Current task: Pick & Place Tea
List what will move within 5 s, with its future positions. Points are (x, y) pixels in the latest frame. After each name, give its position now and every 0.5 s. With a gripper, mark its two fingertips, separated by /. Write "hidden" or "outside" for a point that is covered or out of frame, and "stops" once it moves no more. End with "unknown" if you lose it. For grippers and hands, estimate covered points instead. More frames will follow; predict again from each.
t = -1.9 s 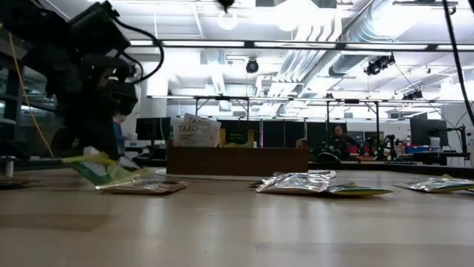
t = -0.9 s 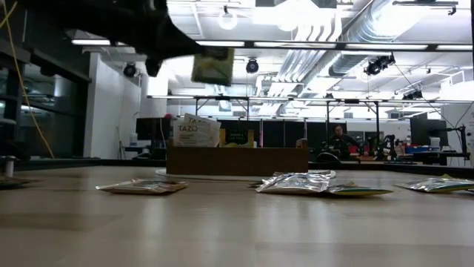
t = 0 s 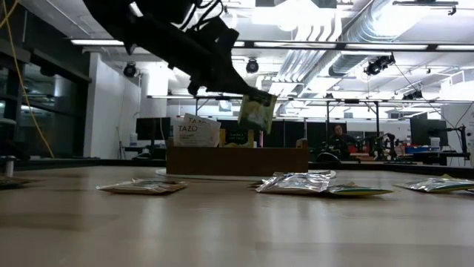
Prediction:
green-yellow tea packet: (257, 113) (245, 131) (237, 139) (236, 144) (235, 149) stops
robot's left gripper: (251, 91)/(251, 91) (241, 108)/(241, 108) (235, 115)/(235, 115) (236, 116)/(236, 116) (235, 112)/(242, 109) (234, 54)/(240, 46) (181, 61)/(184, 50) (81, 85)/(81, 84) outside outside outside

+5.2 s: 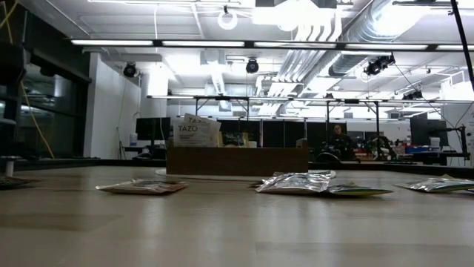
orange tea packet: (7, 182) (2, 177) (8, 172) (9, 170) (9, 170) (13, 170) (15, 171) (12, 175) (7, 179) (3, 184) (1, 184)
robot's right gripper: outside outside (90, 10)/(95, 15) outside/(28, 96) (15, 99)/(41, 136) (10, 118)/(33, 154) (12, 146)/(37, 176) outside outside (27, 146)/(40, 128) (25, 169)/(35, 149)

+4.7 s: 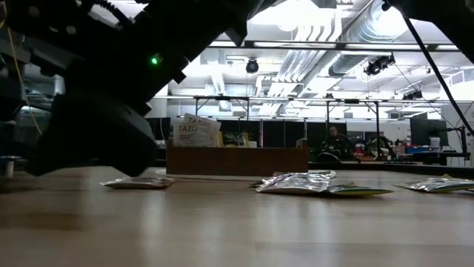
orange tea packet: (1, 185) (1, 182) (1, 179) (2, 177) (26, 169) (37, 158) (79, 89) (158, 47) (228, 50) (253, 72) (260, 95)
robot's left gripper: outside outside outside outside outside outside outside (34, 146)/(34, 146) (39, 142)/(39, 142) (35, 144)/(35, 144) (24, 150)/(24, 150)
robot's right gripper: (28, 162)/(38, 142) (33, 168)/(40, 147) (55, 163)/(60, 142) (38, 158)/(44, 140) (40, 151)/(42, 147) (38, 137)/(38, 137) (89, 70)/(89, 70) outside (243, 24)/(243, 24) (255, 47)/(255, 47) (273, 74)/(273, 74)

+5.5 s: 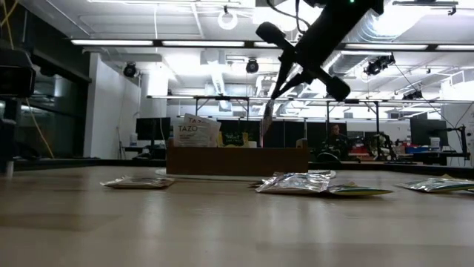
orange tea packet: (267, 119) (279, 125) (291, 131) (282, 134) (276, 139) (274, 141) (273, 142) (279, 143) (285, 144) stops
robot's right gripper: (271, 97)/(271, 97) (277, 96)/(277, 96) (295, 109)/(295, 109) (289, 112)/(289, 112) (285, 122)/(285, 122) (290, 122)/(290, 122) (285, 125)/(285, 125) (287, 126)/(291, 128) (288, 126)/(292, 128) (275, 91)/(278, 93) (299, 91)/(292, 91)

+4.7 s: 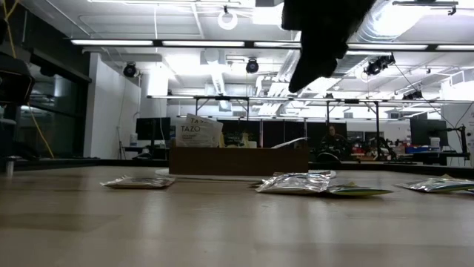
orange tea packet: (288, 144) (288, 144) (288, 144) (288, 144) (287, 144) (286, 146) (283, 141) (278, 128) (280, 132) (282, 142) (282, 147)
robot's right gripper: (287, 89)/(287, 90) (312, 113)/(299, 107) (316, 146)/(299, 123) (301, 153)/(286, 130) (298, 154)/(286, 134) (291, 148)/(286, 139) (280, 131)/(280, 131) (273, 110)/(273, 110) (274, 118)/(274, 118) (274, 133)/(274, 133) (271, 134)/(271, 134)

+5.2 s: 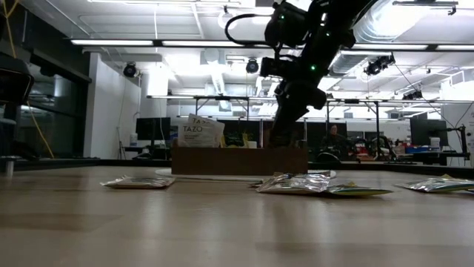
silver-white tea packet: (294, 183) (294, 183) (294, 183) (294, 183) (294, 183) (294, 183) (294, 183) (291, 183) (288, 184) (281, 167) (272, 122)
robot's right gripper: (271, 134)/(270, 133) (260, 105)/(262, 101) (268, 57)/(270, 69) (290, 98)/(293, 118) (307, 138)/(317, 164) (309, 145)/(321, 169) (309, 155)/(321, 174) (304, 167)/(319, 188) (300, 173)/(310, 184) (304, 174)/(304, 174) (291, 112)/(291, 112)

